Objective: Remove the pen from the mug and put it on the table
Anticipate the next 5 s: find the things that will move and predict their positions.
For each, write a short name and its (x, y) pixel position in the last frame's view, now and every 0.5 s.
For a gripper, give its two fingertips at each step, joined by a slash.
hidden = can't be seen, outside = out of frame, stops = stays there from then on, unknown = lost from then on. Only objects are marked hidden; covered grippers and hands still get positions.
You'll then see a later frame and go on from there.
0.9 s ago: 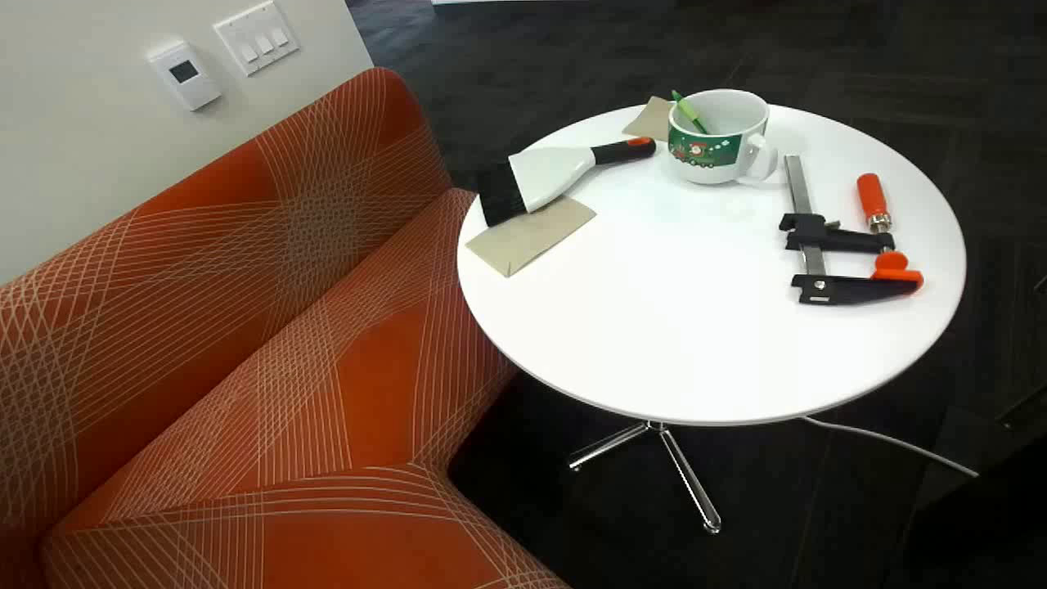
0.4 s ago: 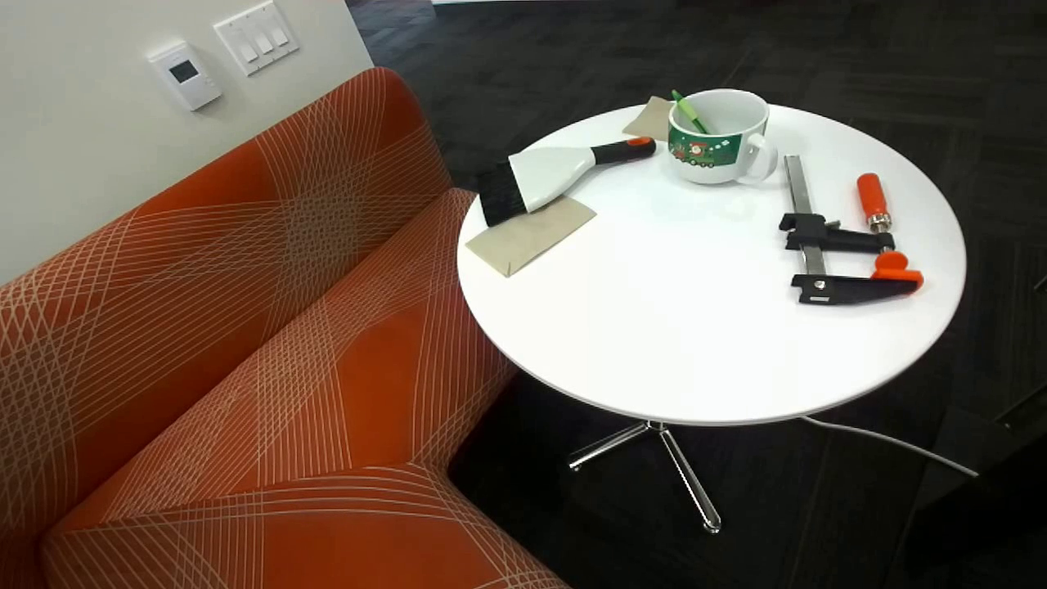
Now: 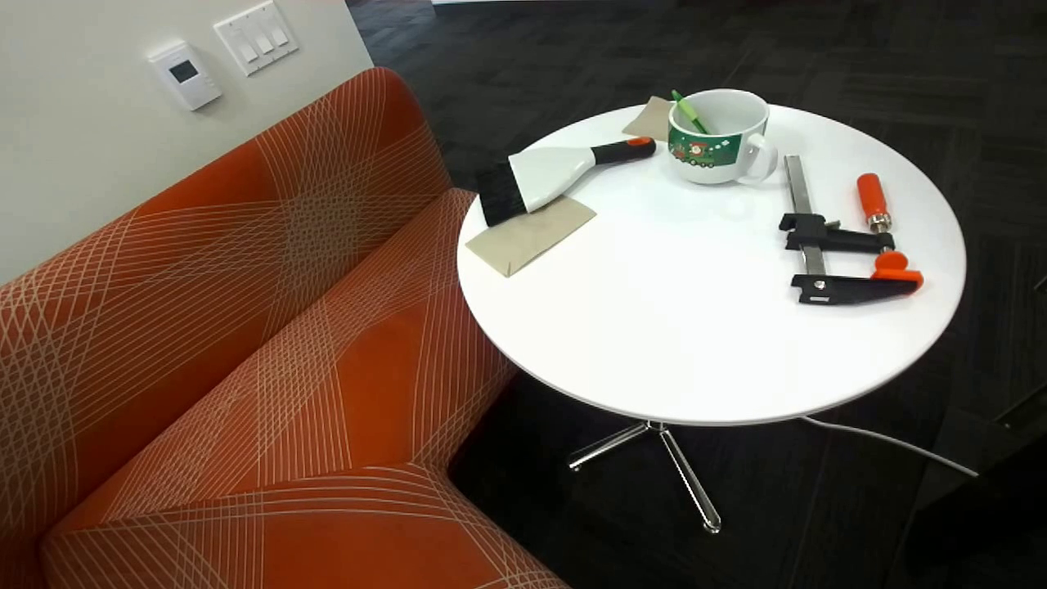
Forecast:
green pen: (703, 129) (703, 129) (703, 129) (703, 129) (703, 129) (703, 129) (703, 129) (703, 129) (706, 129) (704, 84) (687, 74)
gripper: outside outside outside outside/(745, 31) (786, 7)/(743, 38) (766, 52)/(729, 82) (739, 84)/(710, 108) (718, 110)/(696, 128) (703, 128)/(695, 135) (698, 88)/(693, 93) (679, 46)/(675, 51)

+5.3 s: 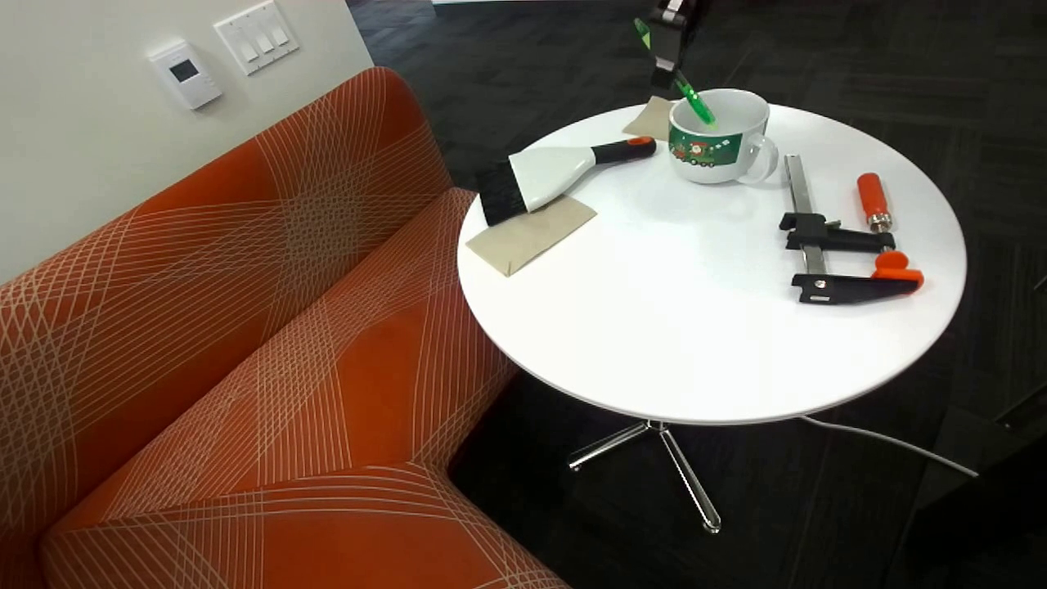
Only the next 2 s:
green pen: (676, 74) (674, 184) (658, 250) (647, 298) (645, 322)
gripper: (664, 80)/(661, 85) (661, 192)/(660, 199) (648, 254)/(648, 262) (639, 260)/(637, 288) (630, 235)/(626, 295)

